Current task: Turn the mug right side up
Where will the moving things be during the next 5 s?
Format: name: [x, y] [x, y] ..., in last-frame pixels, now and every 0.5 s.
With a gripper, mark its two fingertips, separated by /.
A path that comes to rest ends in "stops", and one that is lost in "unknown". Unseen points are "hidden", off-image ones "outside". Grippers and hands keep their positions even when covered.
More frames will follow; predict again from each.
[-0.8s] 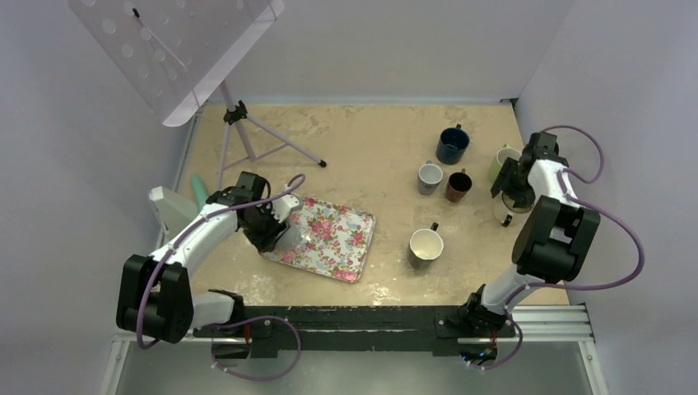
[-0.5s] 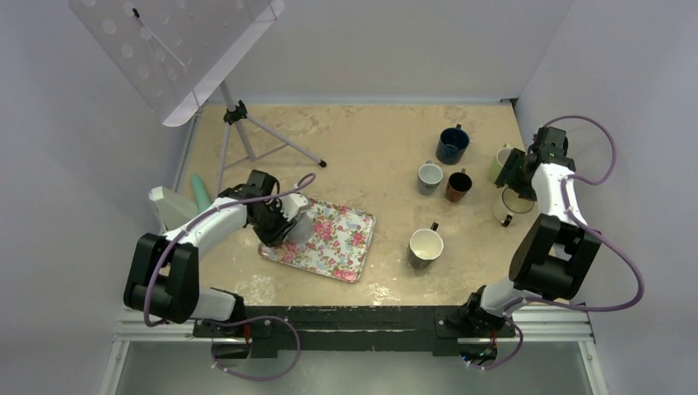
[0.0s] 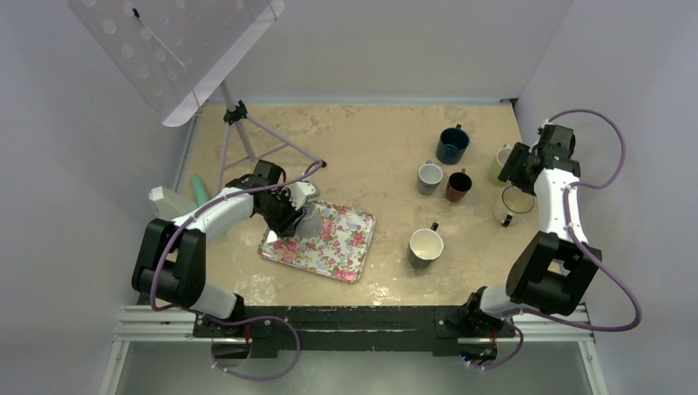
pale blue-grey mug: [308, 222] [312, 218] [338, 152] [349, 140] [403, 137] [444, 187] [461, 219] stops
robot's left gripper: [288, 225]/[294, 235] [296, 224]/[298, 227] [324, 169]/[326, 170] [339, 162]/[340, 162] [333, 173]/[343, 184] [300, 173]/[320, 191] [295, 176]/[315, 196] [295, 180]/[313, 201] [285, 177]/[306, 198] [237, 163]/[273, 177] [229, 206]/[261, 209]
robot's right gripper: [503, 179]/[523, 189] [499, 177]/[522, 187] [426, 142]/[457, 148] [347, 154]/[356, 157] [367, 134]/[368, 135] [432, 200]/[434, 201] [444, 217]/[447, 217] [444, 223]/[453, 224] [438, 179]/[471, 185] [461, 164]/[496, 169] [479, 173]/[513, 183]

